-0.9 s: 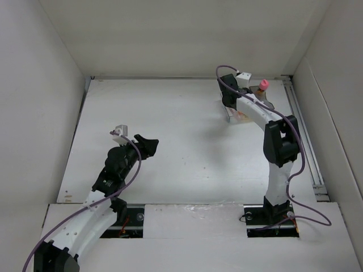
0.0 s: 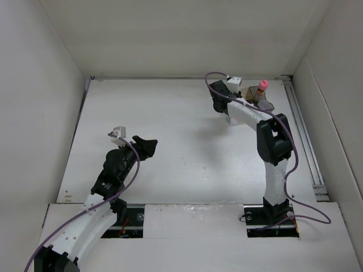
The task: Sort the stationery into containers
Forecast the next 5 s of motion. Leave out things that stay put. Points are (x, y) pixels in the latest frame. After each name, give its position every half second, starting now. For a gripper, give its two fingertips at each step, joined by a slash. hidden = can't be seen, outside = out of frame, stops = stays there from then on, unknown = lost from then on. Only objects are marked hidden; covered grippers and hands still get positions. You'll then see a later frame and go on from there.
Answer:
robot's right gripper: (230, 106)/(236, 108) (229, 99)/(233, 100) (227, 106)/(235, 109) (226, 103)/(233, 108) (227, 106)/(228, 107) (232, 101)/(233, 102) (240, 103)/(241, 103) (238, 107)/(240, 107) (233, 109)/(235, 109) (230, 109)/(237, 110) (235, 105)/(235, 105)

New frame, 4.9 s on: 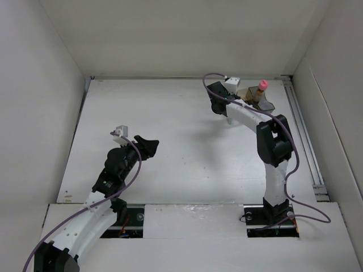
blue pen: hidden (237, 108) (237, 108) (237, 108) (237, 107) (237, 108) (234, 109) (231, 109) (225, 112) stops
robot's left gripper: (148, 142)/(157, 140) (148, 142)/(157, 140) (148, 142)/(158, 141) (149, 142)/(158, 140) (149, 142)/(158, 141) (149, 142)/(158, 141) (149, 142)/(158, 140) (149, 142)/(158, 140) (148, 142)/(158, 140) (148, 141)/(156, 140) (140, 141)/(149, 138)
robot's right gripper: (233, 107)/(233, 107) (244, 98)/(249, 101) (239, 95)/(243, 99) (238, 96)/(242, 99) (239, 95)/(240, 97) (241, 99)/(242, 100) (238, 97)/(239, 98) (232, 96)/(233, 96) (225, 89)/(232, 91) (218, 99)/(218, 99) (187, 147)/(195, 147)

